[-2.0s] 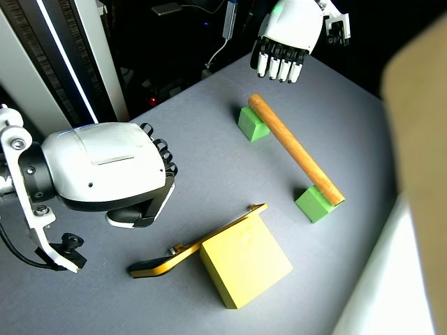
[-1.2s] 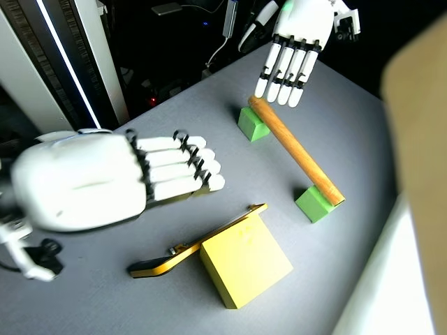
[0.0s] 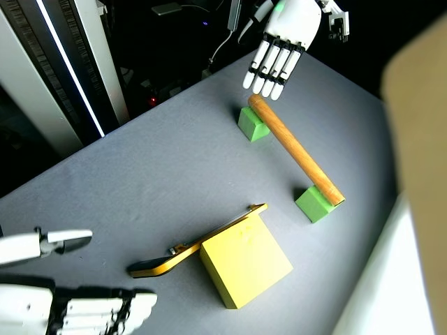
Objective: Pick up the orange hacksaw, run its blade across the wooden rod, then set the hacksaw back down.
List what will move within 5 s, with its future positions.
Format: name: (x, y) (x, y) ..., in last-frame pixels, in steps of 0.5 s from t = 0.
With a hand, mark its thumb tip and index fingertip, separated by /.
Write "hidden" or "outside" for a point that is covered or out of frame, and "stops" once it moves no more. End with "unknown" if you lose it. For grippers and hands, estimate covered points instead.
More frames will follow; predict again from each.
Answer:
left robot hand: (92, 235)/(156, 298) (117, 242)/(172, 306) (137, 244)/(191, 305) (152, 234)/(206, 291) (161, 229)/(214, 283) (165, 228)/(217, 281) (166, 231)/(218, 282) (162, 231)/(218, 283) (167, 234)/(220, 285) (170, 230)/(221, 285) (171, 230)/(221, 285)
right robot hand: (239, 43)/(246, 87) (244, 58)/(256, 103) (241, 57)/(254, 103) (237, 55)/(248, 102) (236, 55)/(247, 102) (237, 55)/(248, 102) stops

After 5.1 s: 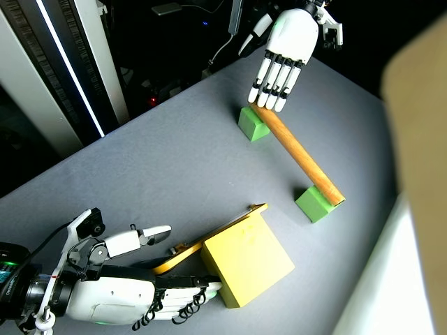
orange hacksaw with black handle: (196, 244) (195, 244) (190, 225) (194, 214) (211, 202) (233, 191) (245, 178) (254, 173) (262, 174) (273, 157) (275, 144)
left robot hand: (171, 230)/(221, 285) (172, 254)/(222, 283) (176, 236)/(193, 231) (181, 223)/(197, 219) (197, 211)/(214, 206) (217, 200)/(236, 195) (232, 183)/(250, 178) (241, 176)/(260, 170) (244, 176)/(264, 170) (252, 158)/(272, 151) (255, 144)/(274, 138)

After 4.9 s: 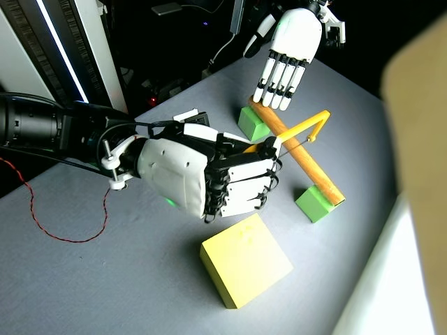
orange hacksaw with black handle: (276, 144) (272, 143) (273, 138) (280, 131) (291, 123) (272, 141) (269, 146) (288, 128) (291, 124) (275, 138) (252, 140)
left robot hand: (256, 144)/(275, 138) (253, 143)/(271, 137) (252, 141)/(268, 135) (260, 139)/(276, 132) (273, 127)/(288, 121) (252, 148)/(267, 142) (248, 151)/(263, 145) (270, 131)/(286, 126) (276, 125)/(292, 119) (256, 135)/(275, 128) (230, 131)/(250, 124)

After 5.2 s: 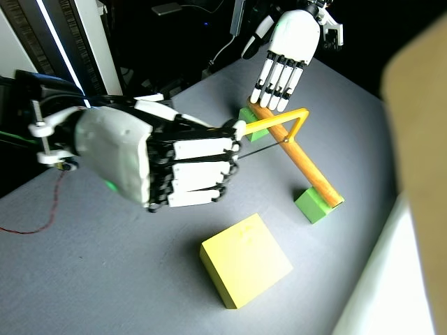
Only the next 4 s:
orange hacksaw with black handle: (243, 140) (194, 162) (189, 169) (183, 176) (185, 191) (196, 216) stops
left robot hand: (219, 130)/(240, 122) (167, 155)/(182, 151) (165, 164)/(176, 162) (162, 173)/(170, 172) (160, 172)/(165, 195) (158, 156)/(163, 236) (136, 151)/(133, 252) (138, 123)/(164, 182) (142, 102)/(163, 127)
right robot hand: (242, 58)/(253, 103) (242, 58)/(253, 103) (242, 58)/(253, 103) (242, 57)/(253, 103) (241, 57)/(252, 103) (240, 58)/(251, 103) (238, 60)/(253, 105) (225, 51)/(240, 93) (226, 51)/(236, 71)

